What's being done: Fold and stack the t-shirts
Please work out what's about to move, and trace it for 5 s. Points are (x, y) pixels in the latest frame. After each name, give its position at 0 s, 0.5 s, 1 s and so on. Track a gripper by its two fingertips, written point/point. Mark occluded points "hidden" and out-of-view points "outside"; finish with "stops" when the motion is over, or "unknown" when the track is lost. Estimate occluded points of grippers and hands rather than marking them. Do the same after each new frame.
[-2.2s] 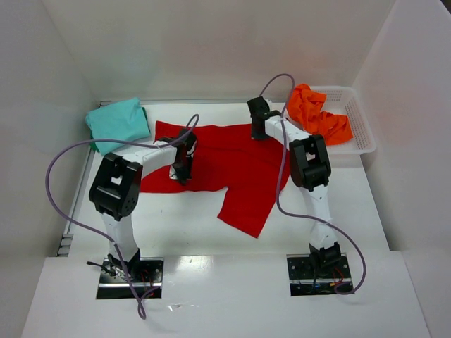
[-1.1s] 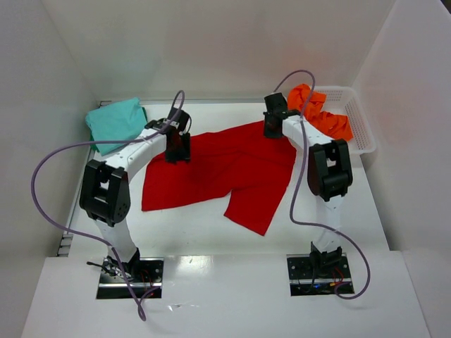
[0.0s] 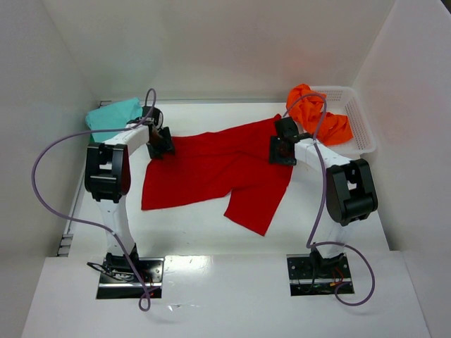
left gripper: (156, 160)/(174, 154) (162, 153)/(173, 149) (154, 152)/(172, 147) (152, 153)/(172, 148) (151, 154)/(171, 150) (150, 156)/(171, 152) (149, 157)/(170, 152) stops
right gripper: (271, 163)/(288, 165) (274, 165)/(286, 167) (281, 147)/(297, 151) (274, 145)/(291, 148) (267, 144)/(284, 146) (259, 142)/(276, 143) (261, 143)/(274, 144) (264, 145)/(274, 145) (263, 145)/(277, 145) (266, 146)/(277, 146) (269, 147)/(276, 147)

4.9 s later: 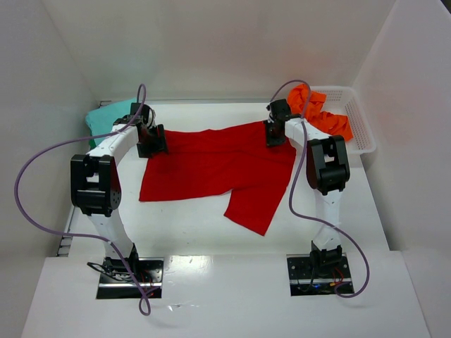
left gripper: (145, 158)/(167, 153) (146, 158)/(168, 153) (147, 157)/(169, 152) (148, 156)/(170, 152) (148, 159)/(171, 153) (146, 163)/(171, 155) (142, 164)/(168, 155) (136, 176)/(161, 161) (132, 197)/(156, 174) (131, 207)/(153, 183) (131, 209)/(150, 188)
right gripper: (268, 146)/(276, 146) (265, 155)/(272, 155) (252, 169)/(265, 168) (261, 163)/(283, 164) (269, 167)/(291, 175) (260, 188)/(284, 200) (249, 220)/(272, 228) (251, 237)/(264, 241) (256, 239)/(259, 240) (261, 240)/(265, 241) (262, 240)/(266, 241)

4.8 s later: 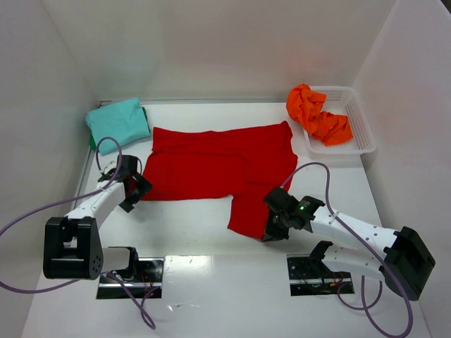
red t-shirt: (227, 171) (227, 171) (227, 171) (225, 170) (221, 167) (222, 158) stops
left gripper: (130, 211)/(151, 187) (133, 206)/(147, 189) (135, 202)/(144, 191) (133, 190)/(137, 183) (131, 180)/(135, 174) (134, 165)/(138, 158) (137, 156)/(142, 149) (139, 155)/(144, 147) (140, 153)/(146, 145) (142, 152)/(147, 144) (149, 151)/(157, 143)
right gripper: (262, 240)/(266, 241) (263, 240)/(266, 241) (263, 240)/(266, 241) (261, 227)/(264, 229) (266, 200)/(270, 203) (283, 165)/(287, 169) (282, 153)/(285, 157) (281, 149)/(285, 152) (281, 144)/(285, 148) (280, 144)/(284, 148) (276, 147)/(283, 151)

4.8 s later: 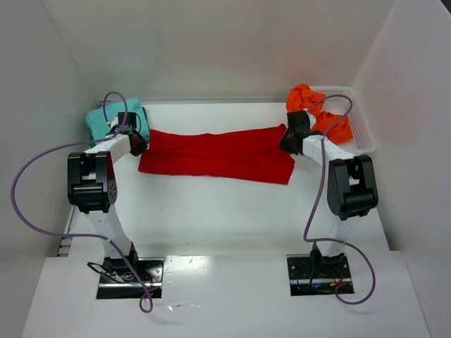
left gripper: (142, 152)/(148, 144) (156, 150)/(167, 142) (170, 148)/(186, 140) (176, 152)/(194, 145) (177, 157)/(195, 149) (177, 163)/(196, 154) stops
right gripper: (279, 145)/(283, 149) (273, 150)/(282, 154) (267, 154)/(281, 159) (264, 157)/(278, 162) (265, 159)/(275, 163) (266, 161)/(272, 163) (264, 143)/(271, 147) (264, 144)/(277, 150) (257, 156)/(272, 161) (258, 160)/(270, 165) (258, 162)/(266, 165)

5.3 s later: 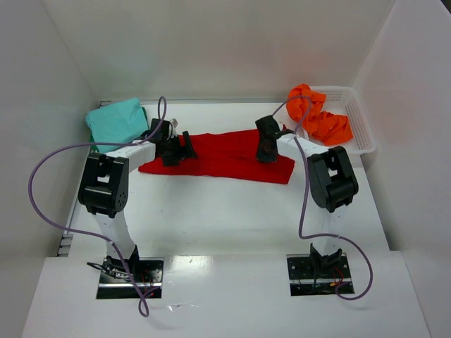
red t-shirt: (221, 155) (221, 155) (221, 155) (221, 155) (223, 156) (224, 157) (231, 170) (236, 182) (234, 183) (230, 181) (229, 180)
left gripper: (177, 165)/(197, 157) (177, 165)/(197, 157) (176, 160)/(195, 154) (168, 135)/(185, 138) (177, 151)/(195, 144) (187, 166)/(205, 151) (203, 193)/(220, 173) (202, 205)/(223, 205) (202, 206)/(225, 217) (205, 204)/(229, 214) (198, 198)/(225, 203)
right gripper: (257, 159)/(265, 162) (248, 139)/(255, 141) (239, 134)/(256, 137) (251, 140)/(270, 146) (255, 146)/(274, 152) (260, 151)/(279, 158) (258, 156)/(278, 164) (251, 161)/(274, 167) (241, 154)/(263, 160) (229, 142)/(250, 146) (233, 141)/(252, 144)

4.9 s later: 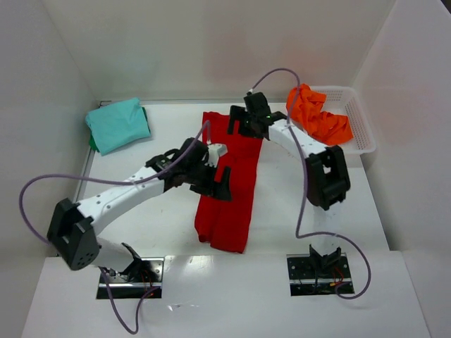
red t-shirt: (229, 180) (229, 180) (230, 178) (233, 171) (234, 168) (234, 168) (234, 168) (233, 170) stops
left gripper: (201, 193)/(228, 200) (189, 215)/(213, 216) (193, 216)/(211, 216) (194, 218)/(211, 219) (193, 222)/(211, 222) (194, 224)/(211, 222) (200, 226)/(210, 225) (204, 233)/(208, 233) (199, 239)/(208, 239) (199, 233)/(213, 232) (209, 213)/(214, 213)
right gripper: (230, 134)/(250, 137) (243, 167)/(260, 170) (241, 164)/(249, 166) (240, 158)/(254, 161) (246, 161)/(264, 165) (243, 183)/(255, 185) (243, 195)/(251, 196) (245, 195)/(250, 196) (242, 195)/(252, 196) (240, 199)/(257, 201) (252, 215)/(265, 218)

